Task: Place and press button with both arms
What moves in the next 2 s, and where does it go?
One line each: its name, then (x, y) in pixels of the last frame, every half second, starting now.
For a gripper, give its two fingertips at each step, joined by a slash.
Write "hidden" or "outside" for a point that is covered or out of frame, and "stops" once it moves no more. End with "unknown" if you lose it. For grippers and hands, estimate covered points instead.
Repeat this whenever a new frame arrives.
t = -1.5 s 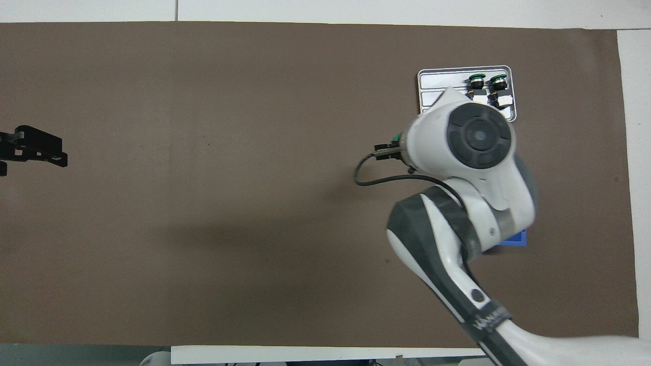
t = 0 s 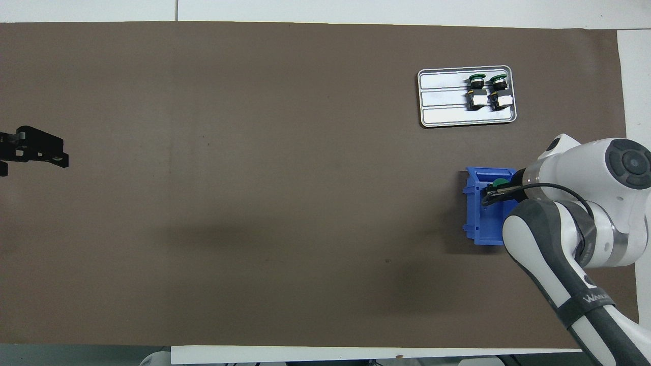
green push button: (500, 187) (499, 187) (489, 210) stops
robot's right gripper: (498, 195)/(486, 197) (497, 196)/(484, 198) (503, 194)/(483, 197) (549, 174)/(506, 181) (629, 151)/(574, 156)

